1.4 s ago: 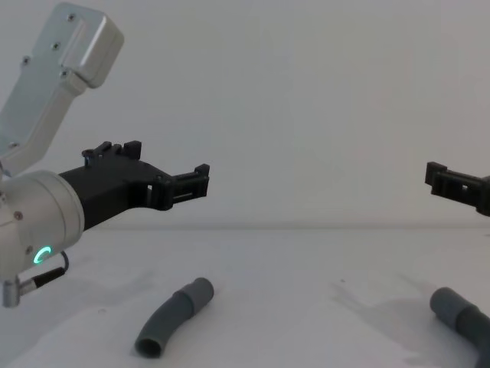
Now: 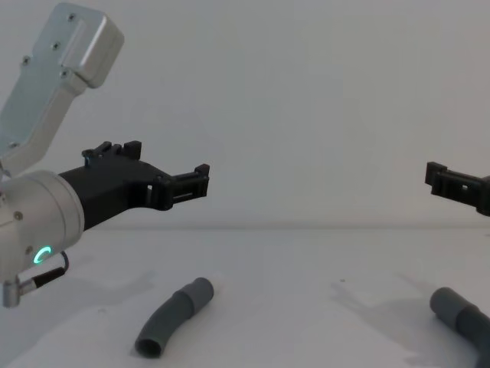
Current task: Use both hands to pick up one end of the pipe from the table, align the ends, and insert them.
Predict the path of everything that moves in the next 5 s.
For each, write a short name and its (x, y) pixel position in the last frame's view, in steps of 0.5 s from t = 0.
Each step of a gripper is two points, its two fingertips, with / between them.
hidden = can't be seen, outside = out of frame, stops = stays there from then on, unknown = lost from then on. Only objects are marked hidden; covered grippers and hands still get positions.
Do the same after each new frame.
robot's left gripper: (142, 147)/(206, 172) (142, 147)/(206, 172) (142, 147)/(206, 172) (144, 148)/(208, 174) (146, 176)/(211, 201) (139, 211)/(207, 236) (134, 235)/(204, 258) (129, 262)/(198, 281) (133, 277)/(197, 299) (141, 278)/(205, 300) (149, 280)/(211, 302)

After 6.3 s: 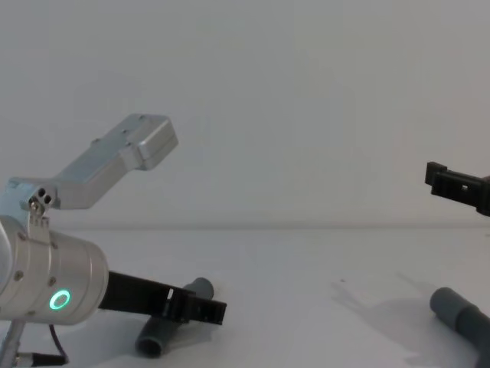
robot's left gripper: (161, 292)/(221, 312) (174, 296)/(207, 307) (179, 298)/(201, 305) stops
robot's right gripper: (432, 162)/outside (432, 162)/outside (432, 162)/outside (431, 166)/outside (424, 213)/outside (442, 279)/outside (446, 299)/outside (432, 309)/outside (429, 314)/outside (426, 319)/outside (432, 322)/(488, 314)

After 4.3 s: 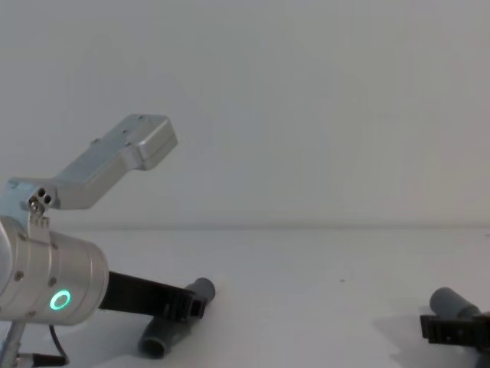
gray hose with white connector: (181, 311) (181, 311) (181, 311) (181, 311) (181, 308) (187, 292) (198, 256) (211, 237) (215, 228) (216, 220) (219, 224)
gray hose with open socket: (473, 327) (469, 328) (465, 329) (459, 330) (458, 327) (451, 306) (445, 250) (445, 224) (453, 226) (464, 233) (461, 239)
robot's left gripper: (179, 298)/(201, 305) (179, 298)/(201, 305) (179, 298)/(201, 305) (179, 298)/(201, 305) (179, 298)/(201, 305) (183, 283)/(204, 291) (198, 241)/(218, 252) (217, 225)/(234, 237) (228, 208)/(241, 220) (226, 202)/(236, 215) (230, 213)/(236, 226)
robot's right gripper: (427, 316)/outside (427, 322)/outside (441, 322)/(478, 317) (455, 321)/(469, 319) (455, 322)/(468, 320) (441, 299)/(454, 297) (427, 229)/(438, 227) (423, 199)/(431, 196) (439, 206)/(443, 199) (459, 222)/(460, 209) (454, 233)/(455, 218)

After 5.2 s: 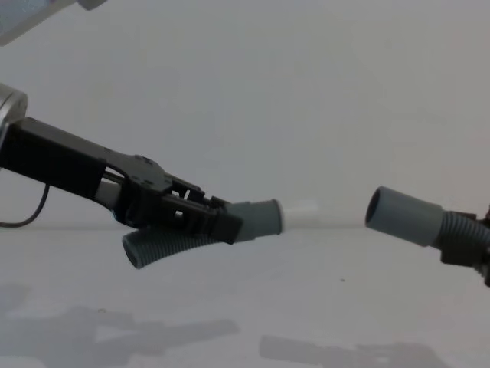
gray hose with white connector: (220, 228) (226, 234) (232, 239) (239, 244) (237, 248) (229, 252) (227, 249) (225, 246) stops
gray hose with open socket: (456, 241) (447, 248) (439, 254) (433, 252) (430, 258) (426, 266) (425, 269) (423, 271) (422, 274) (420, 273) (417, 272)
robot's left gripper: (233, 217)/(238, 230) (239, 222)/(242, 235) (244, 229)/(247, 241) (251, 234)/(255, 246) (249, 239)/(253, 251) (242, 243)/(246, 255) (241, 245)/(243, 257) (239, 239)/(242, 250) (237, 234)/(240, 245) stops
robot's right gripper: (445, 233)/(447, 218) (427, 243)/(430, 227) (423, 250)/(426, 234) (417, 248)/(420, 233) (414, 255)/(417, 239) (410, 262)/(412, 247) (408, 265)/(410, 249) (408, 267)/(410, 251) (405, 269)/(408, 253) (401, 266)/(403, 250) (398, 267)/(401, 251)

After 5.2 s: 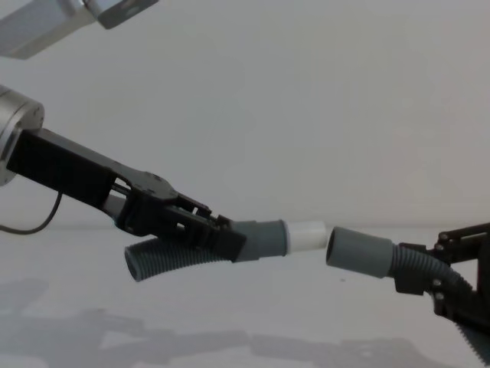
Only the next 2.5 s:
gray hose with white connector: (225, 245) (227, 247) (228, 249) (230, 251) stops
robot's left gripper: (239, 236)/(242, 247) (242, 239)/(245, 249) (243, 241)/(246, 252) (244, 244)/(247, 254) stops

